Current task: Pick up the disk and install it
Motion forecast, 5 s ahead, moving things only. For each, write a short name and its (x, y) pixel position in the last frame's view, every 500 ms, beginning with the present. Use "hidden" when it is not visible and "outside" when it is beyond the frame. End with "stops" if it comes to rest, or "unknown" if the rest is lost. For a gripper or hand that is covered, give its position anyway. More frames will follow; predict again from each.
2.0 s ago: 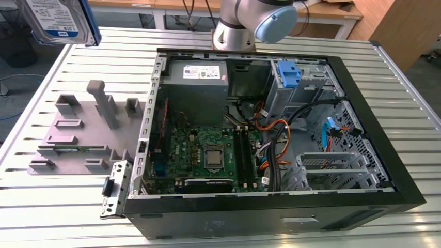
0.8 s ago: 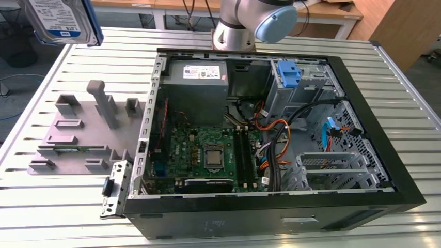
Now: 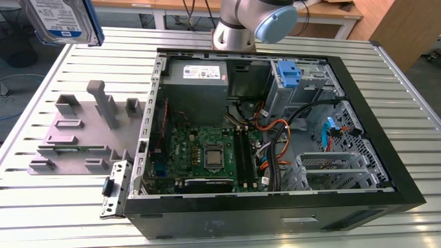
hard disk in blue caddy: (62, 18) (63, 18) (63, 18) (64, 18) (66, 18) (67, 18) (69, 18) (71, 18) (75, 18) (79, 18) (81, 18)

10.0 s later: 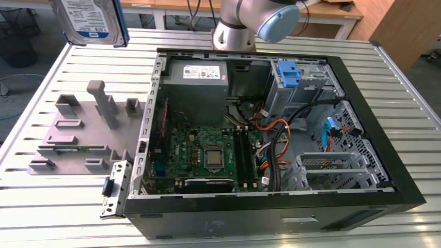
hard disk in blue caddy: (89, 18) (91, 18) (94, 18) (96, 18) (97, 18) (99, 18) (101, 18) stops

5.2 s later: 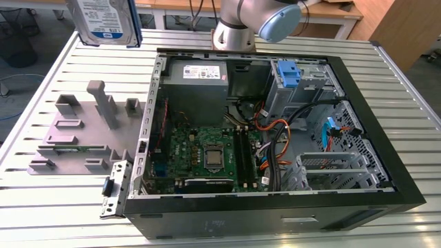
hard disk in blue caddy: (104, 18) (106, 18) (107, 18) (108, 18) (109, 18) (110, 18) (110, 18) (111, 18) (112, 18) (114, 18) (117, 18)

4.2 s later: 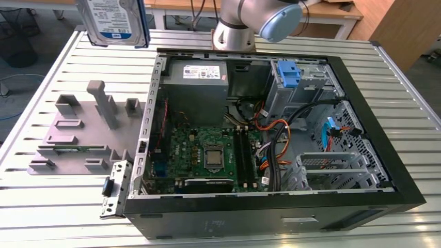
hard disk in blue caddy: (113, 18) (115, 18) (118, 18) (121, 19) (125, 19) (129, 19) (134, 19) (137, 19) (141, 19) (145, 19) (149, 19)

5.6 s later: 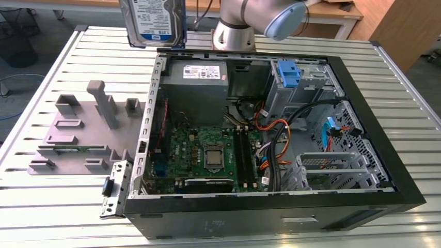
hard disk in blue caddy: (154, 19) (159, 19) (163, 19) (167, 19) (171, 19) (175, 19) (179, 19) (183, 19) (187, 19) (190, 19) (194, 19)

